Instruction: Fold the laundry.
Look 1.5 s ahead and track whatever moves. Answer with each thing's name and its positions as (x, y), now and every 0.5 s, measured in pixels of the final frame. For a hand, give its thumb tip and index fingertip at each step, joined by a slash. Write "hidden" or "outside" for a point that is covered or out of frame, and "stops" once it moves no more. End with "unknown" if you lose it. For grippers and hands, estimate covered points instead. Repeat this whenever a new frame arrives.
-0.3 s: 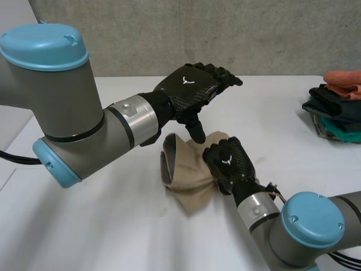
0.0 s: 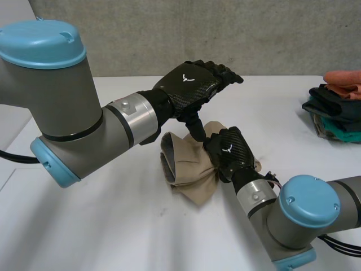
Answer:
tan folded cloth: (202, 160) (293, 33) (324, 58) (349, 79)
left black robot hand: (201, 139)/(242, 81) (206, 99)/(248, 20) (206, 109)/(249, 33) (206, 117)/(249, 43)
right black robot hand: (217, 161)/(206, 144) (317, 37)/(310, 17) outside outside

